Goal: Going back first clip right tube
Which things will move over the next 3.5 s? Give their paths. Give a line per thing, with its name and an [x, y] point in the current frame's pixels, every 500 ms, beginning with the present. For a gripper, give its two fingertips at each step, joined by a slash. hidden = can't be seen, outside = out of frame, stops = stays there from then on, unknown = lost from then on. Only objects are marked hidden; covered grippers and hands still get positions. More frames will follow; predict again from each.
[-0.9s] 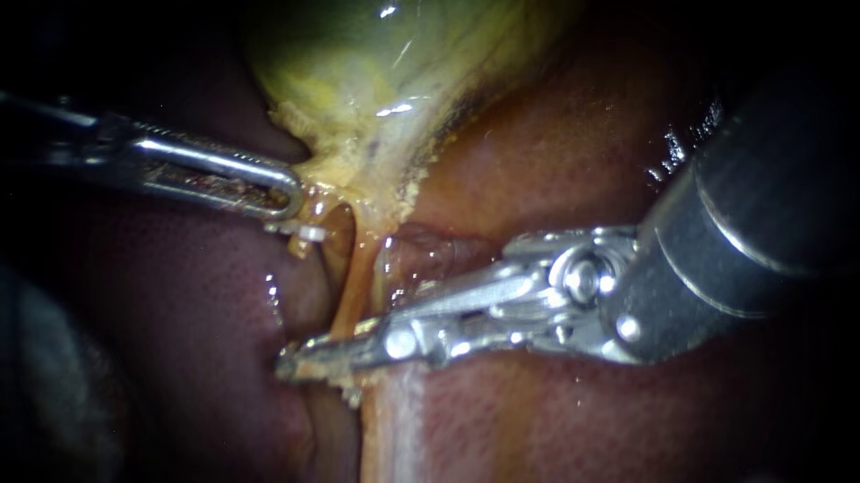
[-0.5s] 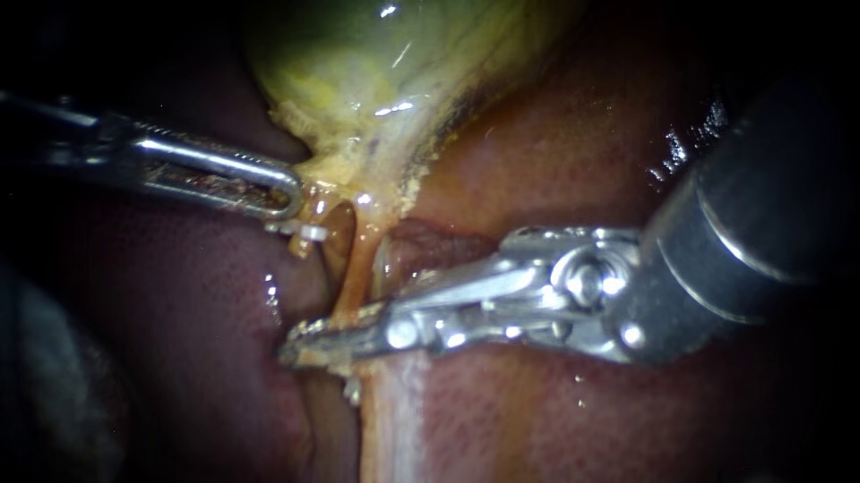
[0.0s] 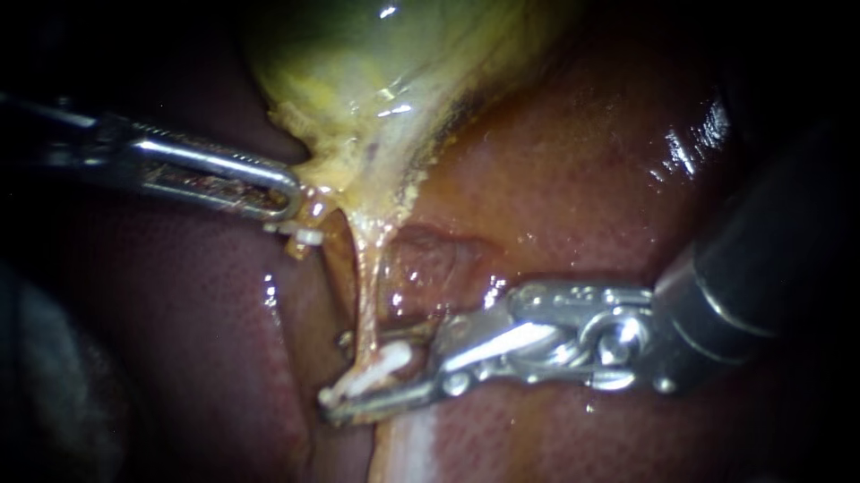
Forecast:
white surgical clip: [367, 374] [441, 357] [401, 356] [380, 355] stops
thin orange tissue tube: [368, 309] [418, 306] [394, 306] [381, 306] [384, 306] [385, 306] stops
right gripper: [341, 339]/[327, 417] [435, 318]/[410, 407] [377, 318]/[359, 401] [344, 318]/[333, 400] [368, 322]/[361, 408] [400, 302]/[399, 391] [477, 240]/[477, 334] [518, 226]/[522, 322]

